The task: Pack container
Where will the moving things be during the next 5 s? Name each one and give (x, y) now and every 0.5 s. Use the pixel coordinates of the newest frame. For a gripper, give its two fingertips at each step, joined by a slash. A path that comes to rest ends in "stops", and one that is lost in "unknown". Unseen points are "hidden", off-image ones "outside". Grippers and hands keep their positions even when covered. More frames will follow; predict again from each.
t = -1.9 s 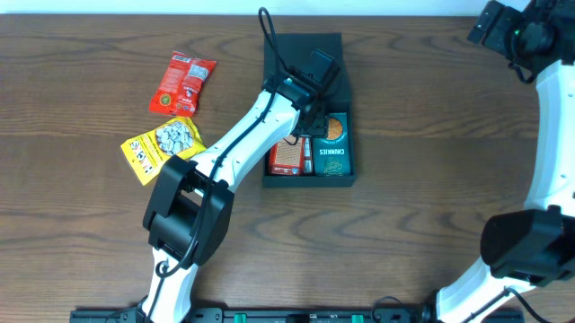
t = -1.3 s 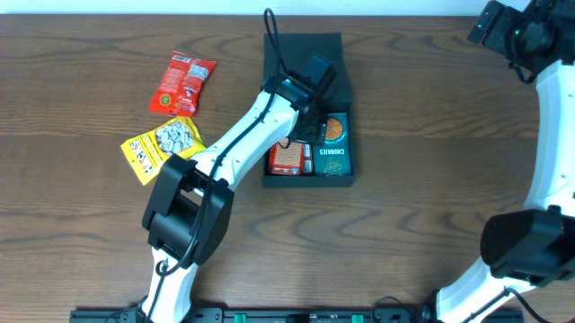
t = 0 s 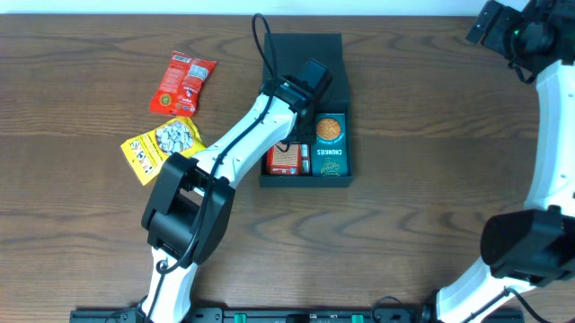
red candy bag: (182, 84) (182, 84) (182, 84) (182, 84) (182, 84) (182, 84) (182, 84) (182, 84) (186, 73) (192, 54) (226, 47)
robot's left gripper: (270, 135)/(301, 135) (266, 126)/(298, 125) (162, 77)/(198, 58) (195, 122)/(228, 104) (213, 145)/(244, 127) (220, 146)/(250, 129) (179, 82)/(218, 73) (182, 86)/(210, 89) (178, 93)/(198, 95) (183, 84)/(185, 84) (223, 76)/(225, 76)
robot's right gripper: (476, 24)/(521, 47) (476, 36)/(515, 54) (376, 86)/(376, 86) (313, 132)/(313, 132) (299, 145)/(299, 145) (301, 152)/(301, 152) (330, 94)/(340, 93) (340, 97)/(365, 94) (344, 91)/(370, 89) (360, 76)/(388, 75) (431, 51)/(460, 56)

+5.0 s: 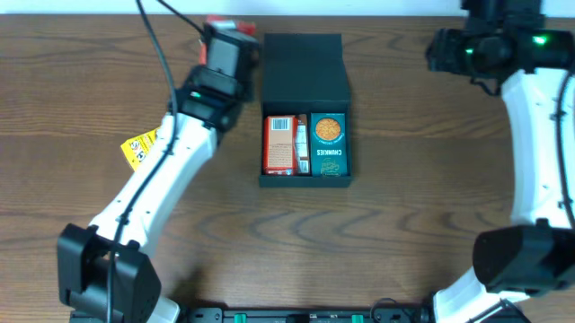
red candy bag: (226, 47) (292, 100) (314, 127) (327, 142) (324, 143) stops
robot's left gripper: (223, 76)/(225, 76) (292, 122)/(294, 122) (310, 142)/(312, 141) (323, 153)/(327, 152) (298, 141)/(341, 135) (175, 100)/(218, 77) (114, 119)/(153, 88) (114, 121)/(156, 94) (134, 160)/(174, 145) (147, 136)/(184, 155) (152, 136)/(179, 157)
robot's right gripper: (431, 51)/(460, 56) (474, 58)/(503, 67) (476, 72)/(504, 81) (487, 67)/(519, 78) (499, 73)/(505, 75) (419, 97)/(419, 97) (339, 134)/(339, 134) (336, 146)/(336, 146) (359, 107)/(359, 107) (370, 105)/(377, 104) (358, 111)/(391, 105)

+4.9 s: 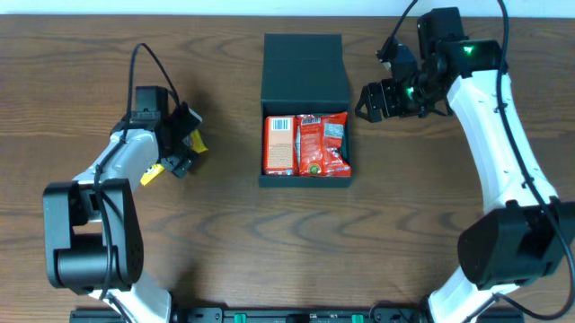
yellow Hacks candy bag: (163, 148) (180, 127) (212, 114) (306, 135) (313, 134) (314, 131) (318, 135) (323, 138) (325, 149) stops
robot's left gripper: (152, 137)/(184, 161) (160, 143)/(161, 143) (222, 87)/(224, 87) (307, 129)/(309, 128) (288, 127)/(328, 111) (121, 118)/(154, 80) (116, 127)/(151, 91) (116, 128)/(152, 92) (116, 128)/(152, 92) (119, 128)/(155, 93) (129, 128)/(165, 97)
robot's right gripper: (357, 111)/(390, 107) (367, 106)/(403, 98) (409, 84)/(446, 84) (463, 80)/(498, 91) (475, 86)/(475, 86) (347, 76)/(347, 76) (309, 121)/(309, 121) (324, 136)/(324, 136) (329, 150)/(329, 150) (328, 142)/(328, 142) (332, 153)/(332, 153)

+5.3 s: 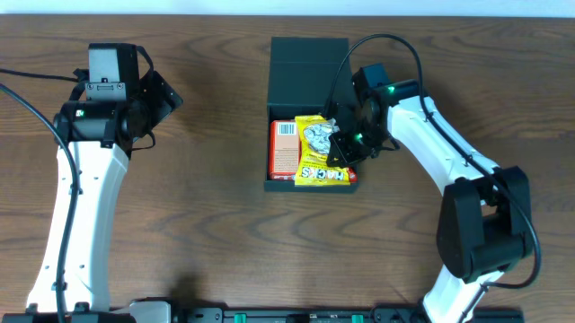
robot's right gripper: (329, 164)/(329, 164) (327, 153)/(327, 153) (314, 166)/(314, 166) (328, 163)/(328, 163) (329, 125)/(329, 125) (341, 123)/(341, 123) (341, 122)/(341, 122) (328, 121)/(328, 121) (316, 148)/(316, 148) (313, 155)/(313, 155) (333, 147)/(333, 147)

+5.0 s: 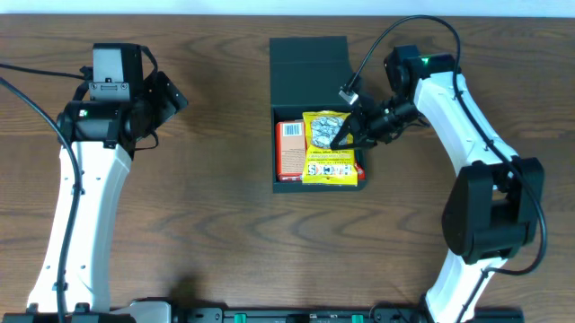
dark green box with hinged lid: (315, 116) (315, 116) (315, 116) (315, 116) (315, 116) (308, 117) (306, 117) (304, 117) (304, 117) (304, 117) (304, 110)
red candy bag: (335, 148) (335, 148) (335, 148) (335, 147) (335, 147) (325, 148) (322, 149) stops
yellow Hacks candy bag: (330, 148) (330, 147) (330, 146) (330, 145) (330, 145) (321, 147) (318, 147) stops
red carton with barcode: (292, 151) (292, 151) (292, 151) (292, 151) (292, 151) (283, 151) (280, 151) stops
robot's left gripper: (134, 124)/(171, 94) (132, 121)/(170, 92) (132, 118)/(170, 89) (154, 93)/(193, 69) (209, 101)/(235, 86) (207, 116)/(232, 100) (212, 101)/(229, 89) (226, 63)/(227, 63) (246, 77)/(247, 77) (248, 86)/(249, 86) (261, 88)/(261, 87)
robot's right gripper: (333, 147)/(333, 147) (340, 173)/(340, 173) (341, 171)/(341, 171) (359, 103)/(359, 103) (380, 98)/(380, 98) (353, 141)/(353, 141) (353, 115)/(353, 115) (371, 81)/(371, 81) (363, 92)/(363, 92) (349, 98)/(349, 98) (338, 97)/(338, 97)

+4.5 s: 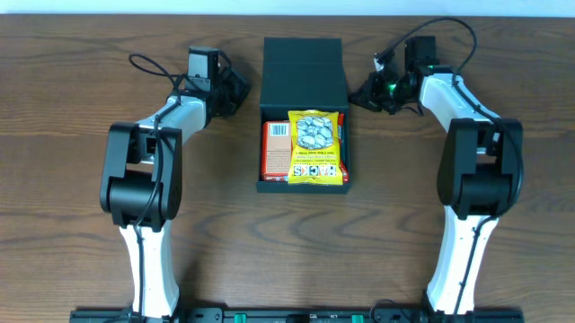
dark green box with hinged lid: (304, 117) (304, 110) (304, 103) (304, 99) (305, 100) (305, 132) (305, 155) stops
robot's left gripper: (248, 86)/(249, 86) (261, 88)/(261, 87) (262, 77)/(262, 77) (265, 66)/(265, 66) (275, 64)/(275, 64) (273, 66)/(273, 66) (272, 68)/(272, 68) (272, 61)/(272, 61) (275, 40)/(275, 40) (292, 78)/(292, 78) (314, 93)/(314, 93)
robot's right gripper: (349, 98)/(349, 98) (338, 97)/(338, 97) (336, 92)/(336, 92) (337, 85)/(337, 85) (334, 77)/(334, 77) (338, 76)/(338, 76) (347, 73)/(347, 73) (373, 92)/(373, 92) (410, 66)/(410, 66) (441, 46)/(441, 46) (451, 62)/(451, 62)

